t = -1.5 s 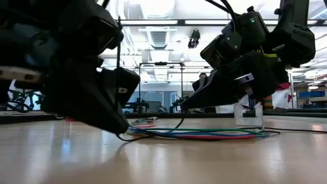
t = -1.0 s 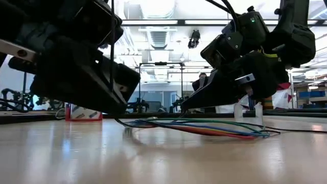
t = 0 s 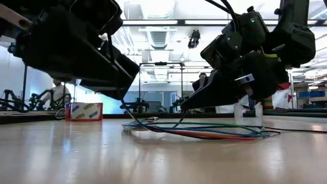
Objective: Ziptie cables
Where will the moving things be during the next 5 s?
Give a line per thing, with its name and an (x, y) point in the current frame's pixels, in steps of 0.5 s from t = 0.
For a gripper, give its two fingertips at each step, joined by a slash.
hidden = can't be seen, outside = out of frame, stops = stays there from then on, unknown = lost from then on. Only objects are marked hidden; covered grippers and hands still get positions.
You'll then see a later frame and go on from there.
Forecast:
black zip tie: (135, 100) (136, 105) (136, 110) (134, 113) (130, 114) (130, 118) (132, 123) (133, 127) stops
left gripper: (127, 87)/(131, 82) (126, 97)/(130, 93) (126, 108)/(129, 105) (124, 113)/(126, 109) (118, 114)/(120, 110) (120, 113)/(123, 110) (117, 124)/(120, 122) (112, 136)/(117, 133) (111, 136)/(117, 133) (109, 136)/(115, 133) (106, 135)/(112, 132)
right gripper: (183, 108)/(180, 106) (180, 105)/(177, 103) (177, 102)/(174, 100) (171, 100)/(169, 97) (167, 99)/(164, 96) (167, 101)/(164, 98) (168, 102)/(165, 99) (170, 113)/(167, 110) stops

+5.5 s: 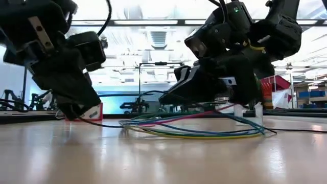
multicoloured cable bundle: (193, 124) (191, 129) (190, 130) stops
black zip tie: (121, 109) (113, 105) (117, 107) (120, 109) stops
left gripper: (98, 104)/(100, 101) (88, 95)/(90, 92) (98, 95)/(100, 92) (108, 96)/(110, 92) (114, 95)/(115, 91) (112, 95)/(114, 92) (112, 97)/(114, 93) (113, 96)/(115, 92) (113, 92)/(115, 88) (110, 95)/(112, 91) (113, 97)/(115, 93)

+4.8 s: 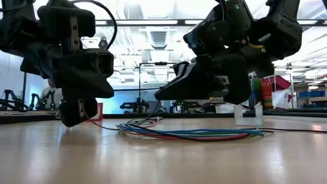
black zip tie: (120, 110) (121, 112) (122, 113) (126, 111) (126, 106) (128, 109) (130, 108) (129, 110) (132, 109) (130, 110) (129, 111)
left gripper: (112, 96)/(114, 93) (114, 98)/(116, 95) (117, 101)/(119, 97) (127, 94)/(129, 91) (124, 86)/(126, 83) (128, 91)/(130, 87) (135, 87)/(137, 83) (140, 92)/(142, 88) (152, 87)/(155, 84) (153, 92)/(155, 88) (154, 96)/(156, 92)

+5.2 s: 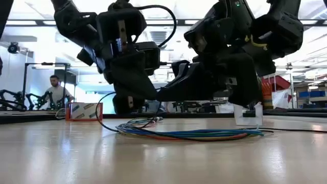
left gripper: (155, 99)/(157, 95) (153, 96)/(155, 88) (143, 99)/(141, 78) (144, 96)/(142, 80) (145, 92)/(145, 82) (147, 100)/(148, 85) (151, 96)/(153, 93) stops
right gripper: (159, 100)/(156, 97) (158, 100)/(155, 97) (158, 101)/(155, 97) (158, 101)/(155, 97) (158, 101)/(155, 97) (158, 101)/(155, 98) (159, 102)/(155, 98) (164, 105)/(159, 99) (173, 106)/(167, 100) stops

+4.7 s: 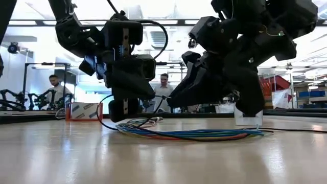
multicoloured cable bundle: (189, 132) (189, 132) (191, 132) (198, 131) (204, 132) stops
black zip tie: (131, 112) (131, 112) (139, 110) (157, 105) (161, 104) (163, 103) (161, 104) (160, 106) (160, 106) (165, 106) (171, 105)
left gripper: (153, 98)/(155, 94) (153, 97)/(155, 93) (158, 85)/(158, 75) (172, 54)/(172, 32) (207, 40)/(214, 21) (205, 37)/(214, 24) (206, 66)/(212, 54) (200, 84)/(203, 78) (200, 88)/(203, 84) (199, 87)/(201, 83) (197, 87)/(200, 82)
right gripper: (172, 107)/(167, 100) (170, 105)/(166, 99) (177, 99)/(173, 94) (195, 84)/(192, 80) (203, 88)/(199, 83) (204, 86)/(200, 81) (202, 90)/(198, 84) (202, 90)/(198, 85) (203, 89)/(199, 84) (211, 93)/(206, 88) (218, 96)/(214, 92)

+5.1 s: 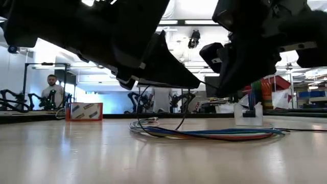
multicoloured cable bundle: (204, 132) (204, 132) (203, 132) (199, 133) (199, 133) (201, 132) (202, 132) (200, 133) (197, 134) stops
black zip tie: (172, 105) (181, 111) (187, 118) (183, 122) (183, 122) (185, 121) (187, 118) (183, 119) (179, 125) (184, 126) (184, 127)
left gripper: (197, 87)/(200, 82) (196, 101)/(198, 96) (194, 113)/(196, 109) (192, 116)/(194, 111) (192, 116)/(194, 111) (191, 113)/(194, 109) (187, 115)/(190, 110) (178, 123)/(181, 117) (175, 126)/(178, 120) (177, 124)/(180, 118) (173, 128)/(176, 122)
right gripper: (220, 97)/(216, 93) (228, 95)/(224, 92) (233, 90)/(230, 87) (223, 77)/(218, 73) (203, 120)/(193, 117) (203, 122)/(197, 118) (212, 116)/(208, 112) (227, 107)/(222, 104) (216, 117)/(207, 114) (185, 131)/(175, 127) (186, 130)/(180, 126)

